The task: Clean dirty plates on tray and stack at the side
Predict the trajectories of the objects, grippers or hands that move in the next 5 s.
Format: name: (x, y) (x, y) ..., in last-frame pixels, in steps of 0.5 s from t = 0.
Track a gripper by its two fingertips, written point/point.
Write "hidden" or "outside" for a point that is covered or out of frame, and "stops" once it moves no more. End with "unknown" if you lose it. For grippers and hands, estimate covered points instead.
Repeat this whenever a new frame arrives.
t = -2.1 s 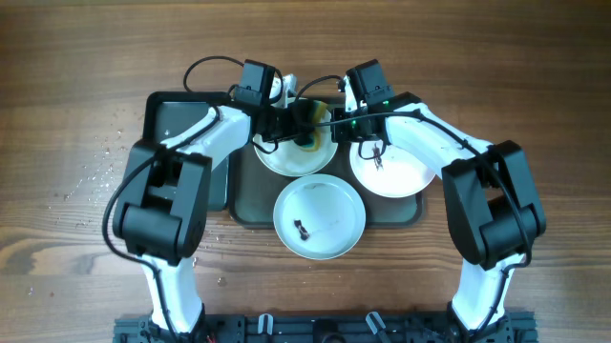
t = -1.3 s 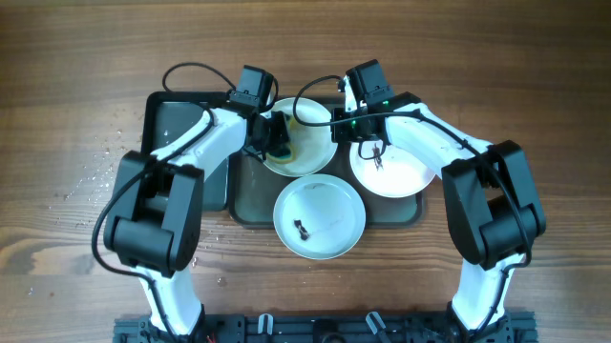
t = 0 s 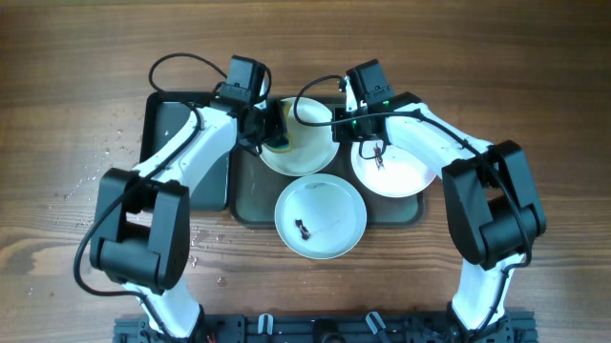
yellow-green sponge: (279, 128) (297, 138) (245, 140) (154, 151) (170, 154) stops
cream-white plate: (299, 137) (299, 137) (298, 137) (297, 138) (292, 130) (269, 121) (236, 119) (212, 102) (189, 85) (178, 68) (166, 59)
robot's left gripper: (281, 129)/(282, 129) (299, 143)/(299, 143) (253, 117)/(254, 117) (132, 156)/(132, 156) (169, 157)/(169, 157) (174, 156)/(174, 156) stops
robot's right gripper: (336, 129)/(337, 129) (338, 128)/(339, 128) (332, 129)/(340, 129) (337, 134)/(337, 134) (334, 129)/(334, 129) (323, 110)/(324, 110) (279, 115)/(279, 115) (260, 94)/(261, 94) (230, 68)/(230, 68) (221, 48)/(221, 47) (199, 34)/(199, 34)

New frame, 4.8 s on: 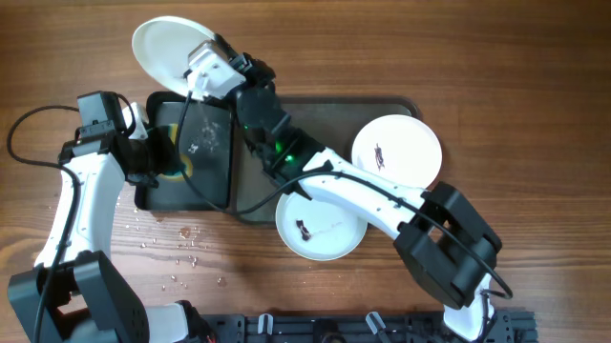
cream-white plate: (176, 57) (151, 61) (164, 67) (238, 87) (360, 74) (449, 108) (484, 131) (482, 144) (480, 149) stops
pale pink plate: (396, 156) (396, 156) (396, 156) (396, 156) (396, 156) (396, 156) (396, 156) (396, 156) (396, 156) (396, 156) (384, 136)
robot's right gripper: (214, 35)/(215, 35) (179, 46)/(180, 45) (198, 53)/(199, 53) (264, 67)/(264, 67) (422, 65)/(422, 65) (528, 117)/(529, 118) (540, 147)/(540, 147) (514, 158)/(531, 166) (450, 144)/(469, 150) (426, 150)/(444, 153) (430, 153)/(431, 153)

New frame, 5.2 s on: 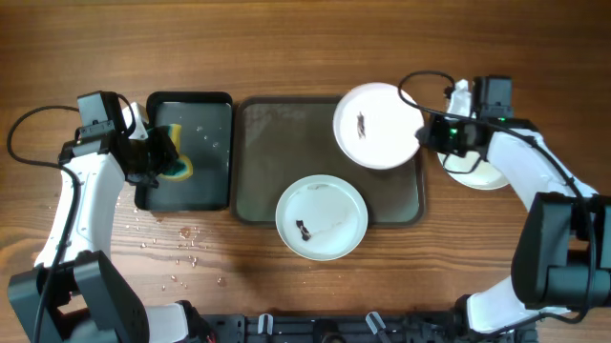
yellow-green sponge: (174, 153) (174, 153) (168, 135) (207, 97) (260, 102) (272, 107) (280, 113) (283, 117) (286, 119) (289, 119) (292, 118)
pale pink plate: (378, 126) (326, 126) (329, 117) (317, 131) (312, 135) stops
pale blue plate: (322, 217) (322, 217) (322, 217) (322, 217) (322, 217) (322, 217) (322, 217) (323, 221) (324, 227) (324, 231) (324, 234)
robot's left gripper: (174, 155)/(174, 155) (174, 155)/(174, 155) (169, 138)/(169, 138) (204, 99)/(204, 99) (259, 105)/(259, 105) (272, 108)/(272, 108) (281, 115)/(282, 115) (285, 118)/(285, 118) (285, 121)/(286, 121) (285, 121)/(286, 121) (287, 115)/(287, 115)
robot's right gripper: (417, 133)/(417, 133) (367, 125)/(367, 125) (370, 113)/(370, 113) (357, 118)/(357, 118) (346, 126)/(356, 126) (361, 118)/(373, 117) (352, 130)/(359, 129) (351, 130)/(359, 129) (351, 134)/(351, 134) (349, 122)/(362, 125) (356, 80)/(387, 77)

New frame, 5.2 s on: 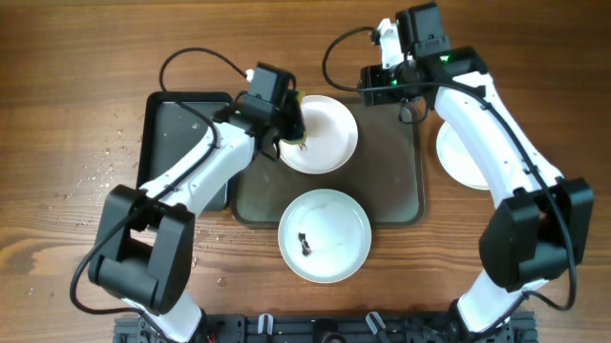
yellow-green sponge: (293, 118) (295, 120) (296, 121) (298, 123) (290, 127) (283, 131) (285, 132) (285, 124) (285, 116) (287, 132) (309, 137)
pale pink plate: (316, 134) (314, 134) (312, 134) (310, 134) (301, 134) stops
robot's left gripper: (294, 119)/(294, 119) (301, 123)/(302, 123) (299, 123)/(300, 123) (298, 124)/(298, 124) (292, 128)/(292, 128) (280, 133)/(280, 133) (288, 136)/(289, 136) (315, 133)/(315, 133) (289, 119)/(289, 119) (287, 138)/(287, 138) (315, 140)/(315, 140)
robot's right gripper: (360, 88)/(382, 84) (350, 124)/(360, 122) (350, 127)/(353, 127) (348, 133)/(348, 133) (339, 135)/(339, 135) stops

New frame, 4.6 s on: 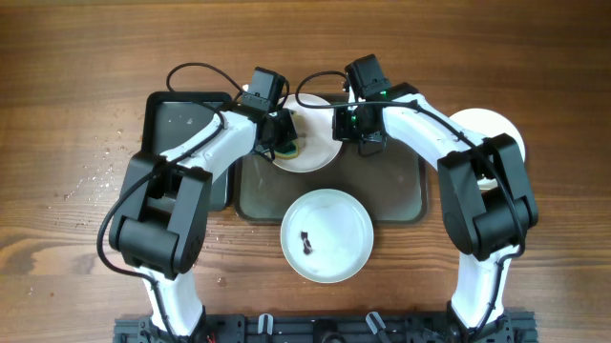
yellow-green sponge: (287, 135) (314, 137) (245, 135) (201, 136) (193, 140) stops
robot's left gripper: (288, 138)/(289, 138) (320, 140)/(320, 140) (270, 115)/(270, 115) (191, 139)/(191, 139) stops
robot's right gripper: (339, 133)/(339, 133) (339, 133)/(340, 133) (336, 132)/(342, 133) (335, 131)/(350, 131) (401, 123)/(418, 123) (427, 121)/(439, 121) (425, 117)/(436, 117) (420, 120)/(428, 120) (417, 131)/(422, 131) (409, 130)/(415, 131) (387, 108)/(397, 109)

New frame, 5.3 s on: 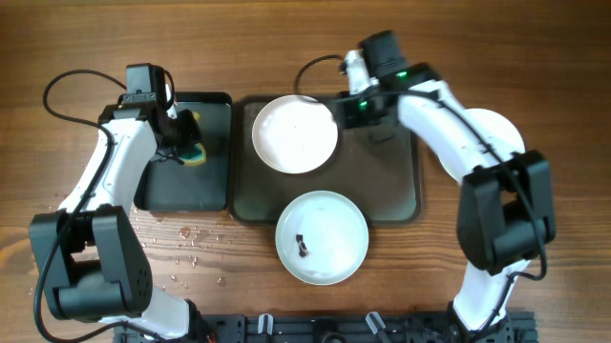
yellow-green sponge: (191, 139) (175, 141) (160, 144) (154, 145) stops
pale pink plate: (295, 134) (294, 135) (293, 135) (284, 125) (243, 107) (200, 81) (173, 54) (191, 75) (288, 88) (416, 91) (481, 126)
robot's left gripper: (189, 141)/(189, 141) (169, 147)/(169, 147) (149, 142)/(149, 142) stops
robot's right gripper: (334, 116)/(347, 115) (324, 118)/(342, 114) (327, 130)/(339, 128) (322, 116)/(323, 116) (295, 81)/(296, 81) (241, 72)/(241, 71) (202, 29)/(203, 29) (210, 46)/(210, 45) (278, 69)/(278, 69) (476, 89)/(476, 89) (526, 147)/(527, 147)

